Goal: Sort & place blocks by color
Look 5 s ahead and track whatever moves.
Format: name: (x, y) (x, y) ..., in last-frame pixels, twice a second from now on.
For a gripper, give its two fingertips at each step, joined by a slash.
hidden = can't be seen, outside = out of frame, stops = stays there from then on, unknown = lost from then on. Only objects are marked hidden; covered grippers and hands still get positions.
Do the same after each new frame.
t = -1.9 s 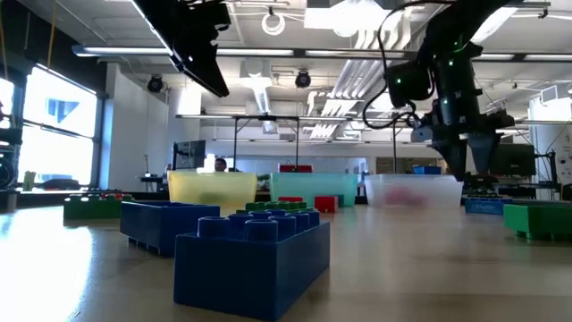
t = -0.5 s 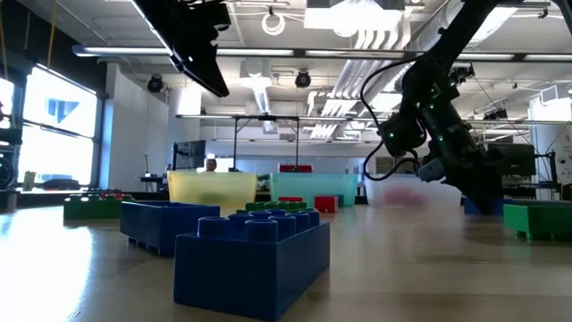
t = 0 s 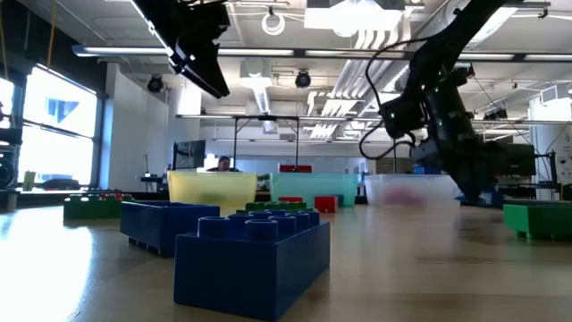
blue toy brick: (483, 199) (404, 165) (326, 115) (333, 145) (335, 163) (335, 180) (334, 200) stops
robot's left gripper: (222, 97)/(228, 95) (220, 99)/(230, 94) (220, 99)/(231, 93) (220, 99)/(231, 93) (203, 112)/(216, 102) (174, 121)/(186, 112) (158, 117)/(165, 105) (113, 144)/(118, 134) (104, 168)/(110, 161) (71, 216)/(69, 220) (81, 219)/(74, 222)
robot's right gripper: (475, 200)/(485, 199) (394, 165)/(404, 170) (320, 111)/(326, 120) (328, 135)/(335, 139) (330, 170)/(337, 173) (323, 162)/(333, 167) (308, 135)/(321, 142) (303, 119)/(315, 125) stops

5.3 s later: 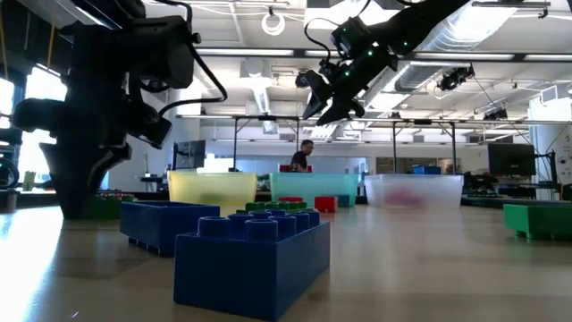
green toy brick: (97, 207) (140, 180) (181, 159) (211, 144) (208, 144) (208, 170) (212, 193) stops
small red toy brick: (326, 204) (326, 204) (326, 204) (326, 204) (326, 204) (326, 204) (326, 204) (326, 204) (326, 204) (327, 204) (332, 192)
robot's left gripper: (85, 218)/(78, 220) (124, 189)/(120, 189) (174, 167)/(175, 167) (206, 154)/(212, 152) (201, 154)/(208, 153) (198, 164)/(207, 164) (199, 164)/(211, 163) (208, 148)/(219, 143) (218, 124)/(230, 114) (223, 119)/(234, 108) (216, 127)/(227, 117)
robot's right gripper: (303, 118)/(316, 124) (303, 119)/(316, 124) (292, 114)/(304, 121) (278, 104)/(291, 117) (282, 114)/(297, 127) (302, 130)/(320, 141) (315, 139)/(332, 147) (321, 158)/(333, 164) (322, 186)/(330, 187) (322, 212)/(331, 210) (322, 212)/(328, 212)

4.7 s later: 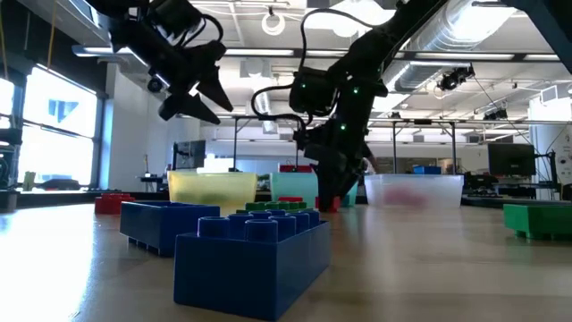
small red toy brick: (327, 204) (336, 184) (345, 163) (372, 159) (404, 161) (411, 166) (402, 197) stops
robot's left gripper: (221, 122)/(232, 112) (215, 128)/(225, 119) (198, 140)/(208, 133) (193, 142)/(201, 134) (174, 149)/(186, 139) (148, 154)/(161, 143) (138, 153)/(152, 141) (161, 146)/(165, 134) (178, 141)/(177, 132) (186, 138)/(183, 130) (193, 134)/(193, 125)
robot's right gripper: (322, 213)/(330, 211) (323, 208)/(330, 208) (329, 167)/(337, 168) (372, 157)/(379, 156) (398, 169)/(405, 168) (405, 176)/(413, 173) (402, 177)/(414, 174) (391, 146)/(407, 149) (382, 115)/(401, 125) (411, 80)/(425, 102) (489, 77)/(483, 102)

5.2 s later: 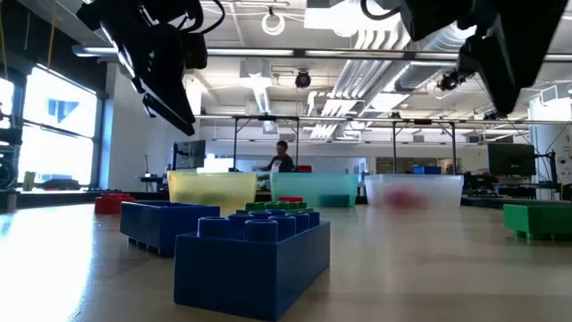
green toy brick: (542, 221) (542, 221) (542, 221) (538, 221) (530, 216) (472, 183) (329, 111) (281, 76) (280, 80) (288, 91) (289, 110)
robot's left gripper: (193, 134)/(193, 124) (192, 135)/(194, 124) (192, 135)/(194, 124) (192, 135)/(194, 124) (192, 135)/(194, 124) (197, 132)/(199, 120) (221, 98)/(227, 71) (251, 60)/(253, 28) (251, 70)/(257, 41) (245, 108)/(256, 83) (260, 110)/(271, 86)
robot's right gripper: (520, 92)/(505, 114) outside/(558, 156) outside/(556, 189) outside/(549, 221) outside/(570, 238) (489, 201)/(483, 202) (325, 114)/(329, 123) (278, 82)/(283, 90) (280, 88)/(284, 95) (291, 101)/(291, 104) (293, 121)/(292, 121)

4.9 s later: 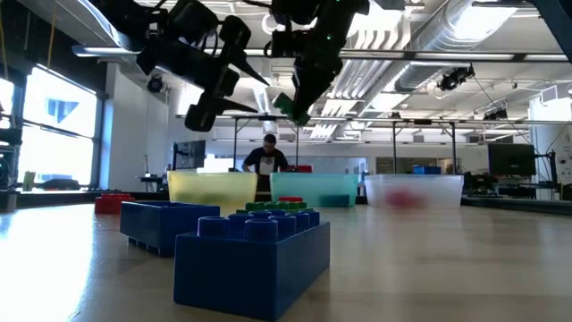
green toy brick: (291, 109) (279, 115) (272, 114) (269, 114) (268, 115) (267, 117) (265, 122) (266, 110) (282, 136) (286, 154) (240, 155)
robot's left gripper: (259, 111)/(269, 87) (259, 119)/(271, 96) (262, 129)/(274, 107) (265, 122)/(272, 110) (267, 120)/(271, 113) (266, 123)/(269, 116) (261, 127)/(264, 121) (266, 112)/(268, 108) (283, 126)/(286, 123) (289, 155)/(292, 152) (233, 153)/(237, 151)
robot's right gripper: (295, 119)/(294, 120) (282, 125)/(279, 124) (274, 125)/(271, 123) (272, 124)/(269, 122) (274, 124)/(271, 121) (289, 127)/(290, 118) (292, 115)/(306, 113) (287, 113)/(309, 115) (300, 118)/(321, 119) stops

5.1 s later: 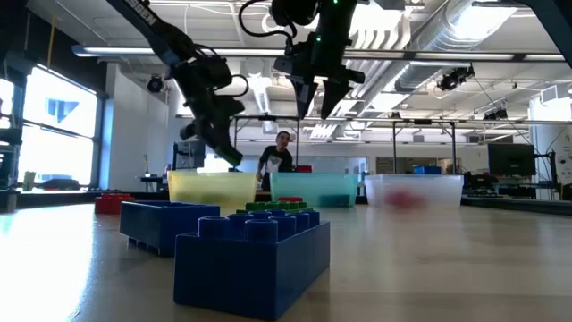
green toy brick: (229, 155) (222, 185) (227, 198) stops
small red toy brick: (290, 205) (290, 205) (290, 205) (290, 205) (290, 205) (290, 205) (293, 197) (305, 170) (332, 146) (363, 134) (393, 144)
robot's left gripper: (226, 154)/(230, 153) (214, 163)/(220, 161) (211, 163)/(219, 159) (220, 128)/(227, 119) (217, 71)/(223, 57) (212, 54)/(218, 38) (213, 51)/(218, 34) stops
robot's right gripper: (302, 119)/(323, 119) (297, 118)/(319, 122) (284, 116)/(306, 129) (282, 141)/(291, 151) (288, 177)/(285, 180) (291, 216)/(288, 213) (289, 211)/(291, 212) (298, 178)/(303, 179) (327, 146)/(331, 145) (363, 141)/(367, 139) (393, 153)/(398, 151)

